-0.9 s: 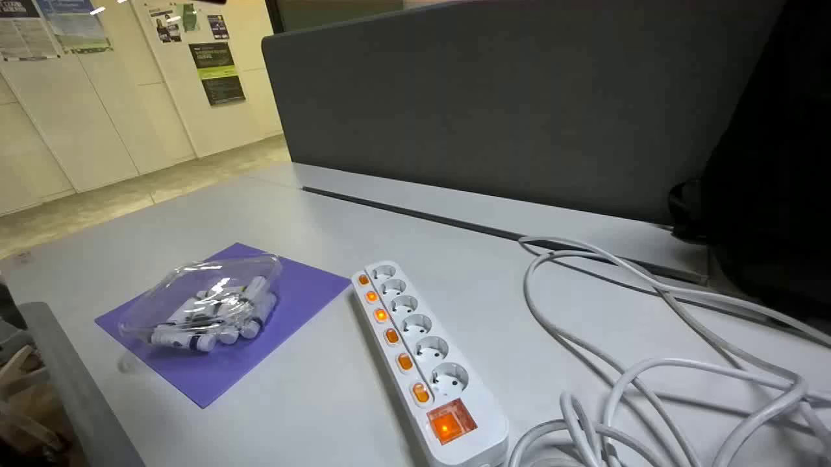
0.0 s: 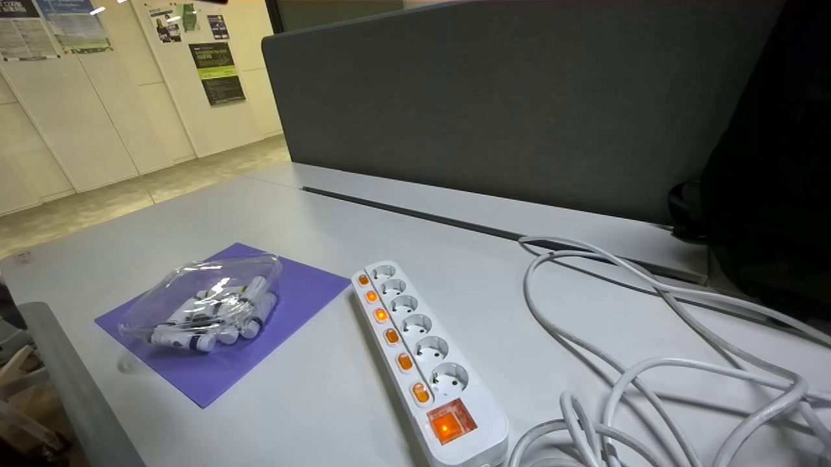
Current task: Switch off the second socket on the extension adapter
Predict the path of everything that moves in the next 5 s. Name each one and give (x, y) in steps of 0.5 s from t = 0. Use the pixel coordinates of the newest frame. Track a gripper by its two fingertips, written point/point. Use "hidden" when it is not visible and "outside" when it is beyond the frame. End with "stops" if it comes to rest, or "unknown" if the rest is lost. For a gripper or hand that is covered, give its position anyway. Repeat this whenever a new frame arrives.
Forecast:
gripper: outside outside (309, 34)/(269, 23) (354, 126)/(341, 120) (387, 178)/(386, 178) (392, 192)/(391, 192) (387, 242)/(387, 241) (386, 288)/(386, 287) (384, 303)/(383, 303) (375, 303)/(375, 303) (368, 299)/(368, 299)

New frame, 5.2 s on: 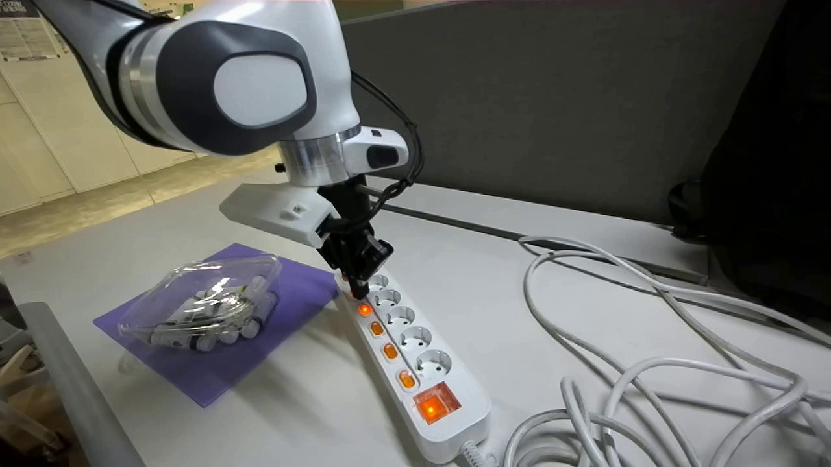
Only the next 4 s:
gripper: (363, 295)/(362, 295) (350, 295)/(350, 295) (334, 294)/(333, 294) (333, 284)/(333, 283) (333, 280)/(332, 280) (344, 272)/(344, 271) (355, 266)/(354, 266) (356, 283)/(355, 283) (355, 286)/(354, 285)

